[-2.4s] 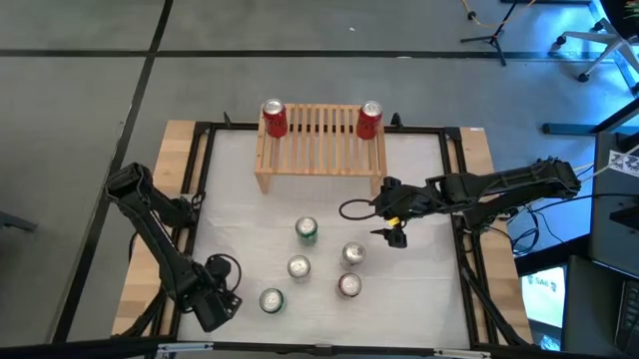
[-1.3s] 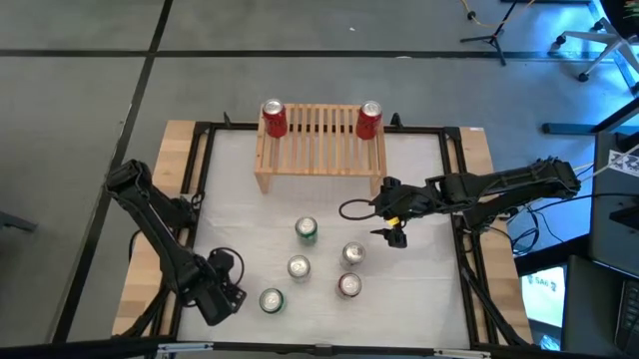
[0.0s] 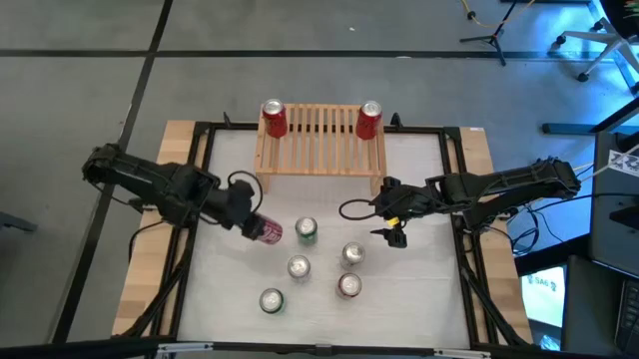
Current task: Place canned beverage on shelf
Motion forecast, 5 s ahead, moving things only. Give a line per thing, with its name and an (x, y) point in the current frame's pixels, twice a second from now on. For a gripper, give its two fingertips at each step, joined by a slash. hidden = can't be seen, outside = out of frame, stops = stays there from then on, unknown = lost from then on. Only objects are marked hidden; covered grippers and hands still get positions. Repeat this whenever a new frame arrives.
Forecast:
red soda can: (264, 229) (273, 183) (278, 154) (277, 149) (273, 147) stops
robot's left gripper: (247, 223)/(262, 231) (255, 178)/(268, 185) (263, 141)/(276, 151) (254, 143)/(269, 153) (251, 140)/(266, 149) (251, 139)/(268, 146) (258, 144)/(274, 152) stops

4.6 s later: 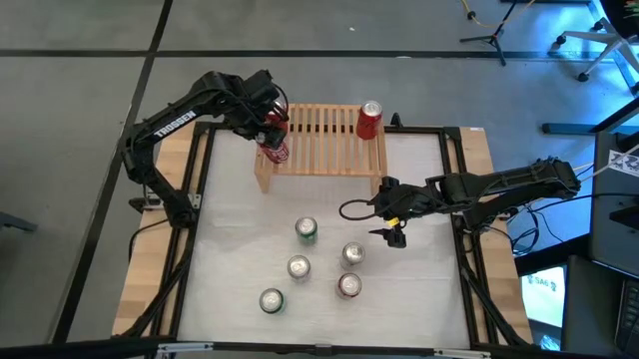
robot's left gripper: (260, 141)/(277, 148) (260, 141)/(277, 148) (259, 138)/(276, 145) (259, 137)/(276, 146) (258, 137)/(278, 147) (268, 133)/(287, 144) stops

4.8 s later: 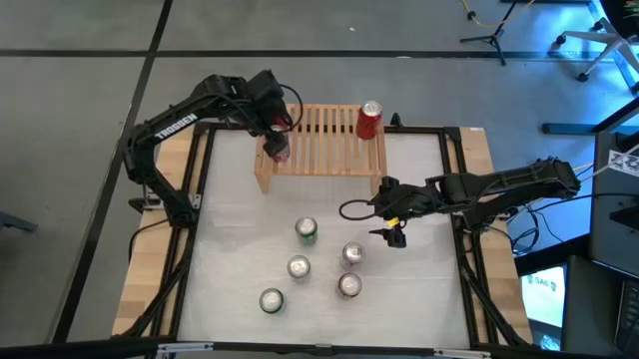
robot's left gripper: (272, 132)/(282, 146) (271, 130)/(280, 143) (267, 131)/(274, 146) (267, 131)/(274, 146) (267, 130)/(274, 147) (261, 123)/(272, 142) (260, 120)/(271, 139) (262, 121)/(273, 140) (267, 121)/(279, 141) stops

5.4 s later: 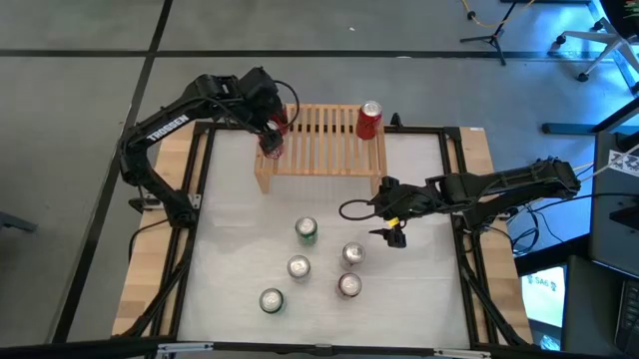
robot's left gripper: (268, 120)/(281, 140) (254, 114)/(268, 135) (260, 132)/(266, 158) (292, 171)/(291, 203) (314, 211)/(309, 244) (315, 218)/(309, 250) (316, 210)/(315, 241) (317, 209)/(316, 241) (319, 216)/(317, 248) (312, 225)/(312, 255) (307, 227)/(308, 256)
robot's right gripper: (369, 231)/(368, 205) (369, 231)/(368, 205) (366, 250)/(357, 224) (372, 276)/(357, 249) (377, 292)/(362, 263) (379, 296)/(361, 267) (367, 304)/(349, 278) (360, 301)/(342, 278) (359, 300)/(342, 278) (356, 297)/(344, 280) (352, 295)/(344, 277)

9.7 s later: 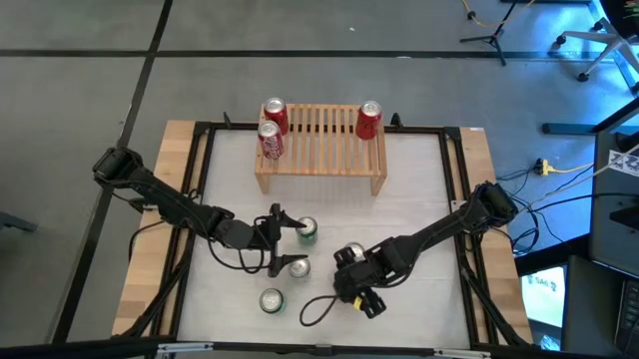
robot's left gripper: (308, 227)/(308, 256) (307, 227)/(308, 256) (308, 227)/(308, 256) (307, 226)/(307, 254) (295, 214)/(297, 242) (285, 210)/(287, 237) stops
robot's right gripper: (352, 303)/(341, 282) (342, 294)/(341, 272) (341, 295)/(341, 272) stops

